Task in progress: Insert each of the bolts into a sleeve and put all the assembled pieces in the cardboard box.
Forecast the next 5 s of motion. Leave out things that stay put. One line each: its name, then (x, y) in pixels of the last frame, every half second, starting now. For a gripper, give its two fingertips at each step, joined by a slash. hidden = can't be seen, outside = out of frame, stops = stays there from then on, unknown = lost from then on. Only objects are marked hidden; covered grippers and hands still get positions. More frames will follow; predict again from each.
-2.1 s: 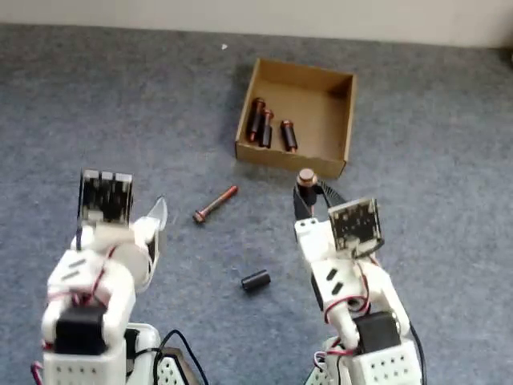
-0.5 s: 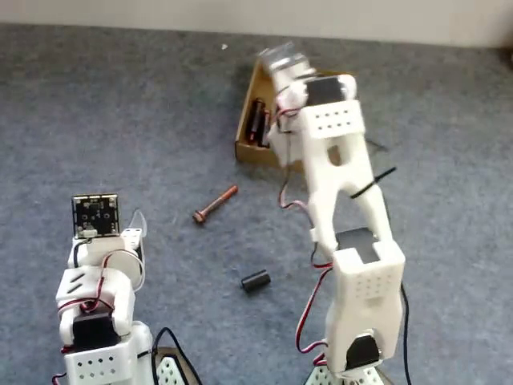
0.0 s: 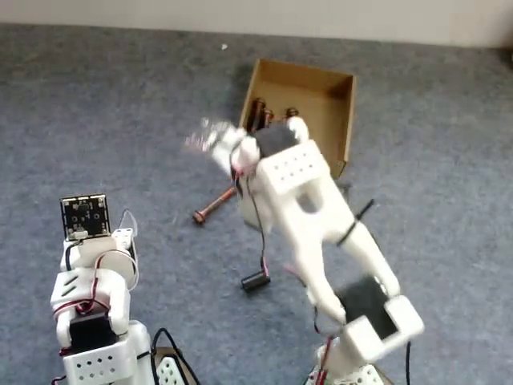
copper bolt: (215, 205) (215, 205) (215, 205) (215, 205) (215, 205) (215, 205) (215, 205) (215, 205) (215, 205) (212, 203) (208, 214)
black sleeve: (256, 281) hidden hidden hidden hidden hidden (306, 214) (311, 211) (317, 207) stops
left gripper: (103, 213)/(127, 209) (102, 213)/(125, 209) (102, 213)/(125, 209) (102, 213)/(125, 209) (124, 217)/(146, 218) (146, 222)/(168, 228) (166, 224)/(187, 234) (180, 215)/(197, 226) (194, 205)/(207, 219) (200, 204)/(205, 212) (193, 210)/(194, 219)
right gripper: (261, 208)/(267, 187) (259, 292)/(252, 268) (258, 289)/(252, 272) (256, 286)/(251, 271) (271, 262)/(274, 251) (286, 238)/(296, 231) (298, 218)/(315, 214) (304, 214)/(321, 211) (309, 210)/(326, 208) stops

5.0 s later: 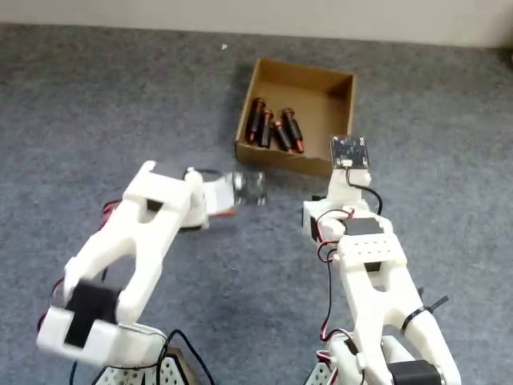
copper bolt: (208, 214) hidden (200, 250) (200, 250) (200, 250) (199, 250) (198, 249) (197, 246) (188, 223) (177, 177) (199, 181)
black sleeve: (319, 206) (325, 205) (326, 202) (326, 201) (326, 201) (326, 201) (326, 201) (326, 201) (326, 202) (321, 207) (294, 215)
left gripper: (193, 210)/(194, 219) (184, 245)/(184, 254) (173, 233)/(182, 245) (168, 231)/(184, 235) (166, 237)/(187, 230) (173, 255)/(192, 245) (169, 251)/(186, 241) (174, 245)/(185, 236) (177, 215)/(187, 211) (171, 173)/(182, 171) (191, 178)/(205, 175)
right gripper: (311, 209)/(328, 207) (317, 207)/(334, 206) (318, 204)/(335, 204) (318, 204)/(335, 203) (318, 204)/(335, 203) (318, 204)/(335, 203) (318, 204)/(335, 203) (318, 204)/(335, 203) (318, 205)/(335, 204) (312, 209)/(331, 207) (284, 217)/(303, 211)

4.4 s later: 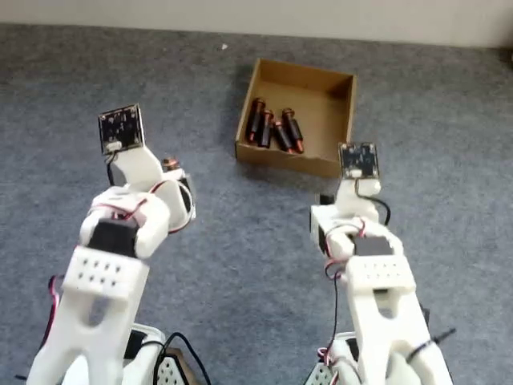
copper bolt: (173, 176) (195, 180) (216, 184) (227, 182) (243, 192) (247, 201) (256, 203) (266, 205) (275, 208) (296, 190) (309, 179)
black sleeve: (327, 205) (299, 213) (272, 221) (261, 223) (261, 224) (261, 225) (266, 220) (271, 215) (276, 210) (296, 192) (309, 181)
left gripper: (167, 172)/(178, 170) (187, 177)/(200, 174) (207, 182)/(223, 178) (219, 180)/(234, 174) (232, 189)/(249, 183) (237, 197)/(253, 192) (223, 196)/(236, 191) (208, 195)/(220, 191) (193, 193)/(203, 190) (181, 204)/(188, 203) (174, 211)/(179, 211)
right gripper: (318, 208)/(337, 206) (289, 216)/(308, 210) (261, 224)/(280, 213) (249, 226)/(269, 214) (250, 229)/(269, 215) (250, 230)/(267, 216) (254, 223)/(273, 210) (259, 216)/(278, 205) (263, 209)/(284, 200) (283, 191)/(305, 184) (299, 168)/(320, 163)

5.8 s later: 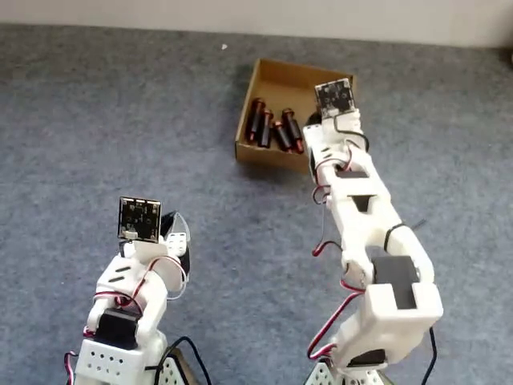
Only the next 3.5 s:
left gripper: (173, 213)/(178, 213) (173, 213)/(178, 213) (173, 213)/(178, 213) (173, 213)/(178, 213) (172, 237)/(177, 237) (168, 272)/(174, 273) (167, 278)/(172, 280) (167, 278)/(172, 280)
right gripper: (309, 120)/(328, 117) (319, 149)/(333, 146) (326, 174)/(336, 171) (328, 190)/(335, 188) (324, 230)/(330, 229) (322, 268)/(328, 266) (327, 272)/(334, 271) (329, 272)/(335, 271)

